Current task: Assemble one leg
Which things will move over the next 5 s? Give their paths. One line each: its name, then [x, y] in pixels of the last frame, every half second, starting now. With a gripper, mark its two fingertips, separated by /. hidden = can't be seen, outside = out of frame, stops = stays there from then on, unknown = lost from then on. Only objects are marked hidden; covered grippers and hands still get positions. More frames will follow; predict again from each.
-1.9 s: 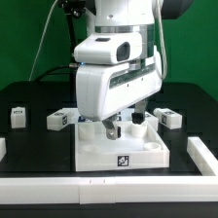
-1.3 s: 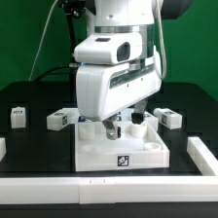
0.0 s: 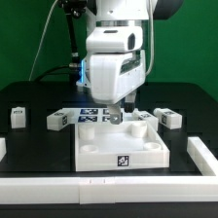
white square tabletop: [120, 146] [120, 146] [120, 146] [120, 146] [120, 146] [115, 145] [116, 147] [133, 156] [151, 157] [154, 158] [154, 158]
gripper: [117, 122]/[127, 112] [125, 121]/[122, 113] [123, 124]/[121, 115] [117, 135]/[115, 124] [117, 133]/[115, 126] [116, 130]/[116, 129] [116, 131]/[116, 130] [129, 139]/[128, 138] [146, 141]/[146, 140] [148, 142]/[147, 140] [150, 147]/[144, 135]

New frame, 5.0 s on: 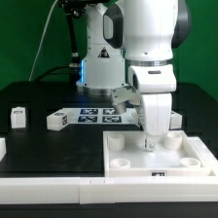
gripper: [150, 147]/[144, 135] [149, 143]/[144, 131] [147, 121]/[147, 112] [143, 120]/[159, 113] [163, 116]/[185, 110] [165, 115]/[185, 108] [161, 109]/[182, 105] [156, 113]/[177, 110] [156, 113]/[178, 110] [158, 112]/[179, 109] [159, 115]/[179, 112]

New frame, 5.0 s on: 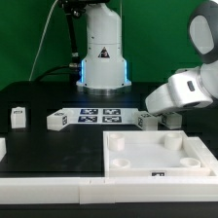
white table leg: [169, 118] [169, 118] [169, 118] [170, 118] [168, 103] [165, 89] [163, 83] [162, 84] [162, 85] [189, 99] [209, 109]
gripper: [159, 115]/[179, 112] [156, 116]/[176, 113] [159, 117]/[173, 114] [161, 116]/[170, 115] [159, 100]/[169, 98] [159, 92]/[169, 90] [155, 87]/[166, 86] [152, 83]/[165, 83] [150, 87]/[163, 87] [176, 93]/[191, 92] [200, 113]/[215, 111]

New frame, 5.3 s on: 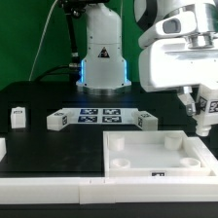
white table leg: [208, 109] [185, 115] [187, 127] [193, 133] [195, 135] [194, 142] [192, 143] stops
gripper: [199, 113]/[214, 112] [172, 121]/[187, 119] [176, 134]/[191, 133] [180, 138]/[195, 137] [183, 141]/[198, 140] [182, 148]/[197, 147] [176, 150]/[200, 147] [171, 151]/[204, 147] [174, 128]/[208, 125] [173, 133]/[207, 129] [174, 134]/[208, 127]

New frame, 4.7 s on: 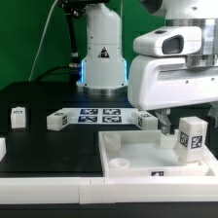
white square tabletop: [151, 158] [151, 158] [152, 157] [148, 156] [149, 156] [149, 156] [149, 156] [149, 156] [148, 156] [147, 155] [147, 155]
white table leg: [191, 143] [191, 143] [191, 143] [186, 143] [188, 142] [188, 142] [187, 142] [187, 142] [186, 142] [184, 142] [184, 142]
gripper: [172, 133]/[206, 127] [174, 134]/[207, 128] [181, 133]/[196, 130] [176, 131]/[195, 132] [183, 129]/[200, 134] [172, 128]/[213, 134] [172, 135]/[210, 131] [175, 137]/[203, 127] [181, 135]/[195, 131] [176, 133]/[195, 134] [175, 132]/[197, 138]

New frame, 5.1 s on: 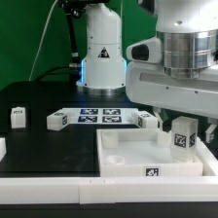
white square tabletop: [147, 155] [147, 155] [147, 155] [148, 155] [149, 155] [151, 155] stops
white table leg: [184, 142] [184, 142] [184, 142] [185, 142] [186, 143] [188, 143] [189, 143] stops
gripper: [171, 132]/[202, 139] [169, 133]/[211, 134] [170, 141]/[203, 132] [173, 141]/[195, 133] [175, 139]/[191, 136] [176, 137]/[195, 139] [183, 135]/[197, 141] [174, 134]/[211, 142] [172, 139]/[212, 138] [173, 142]/[208, 135] [181, 140]/[199, 138]

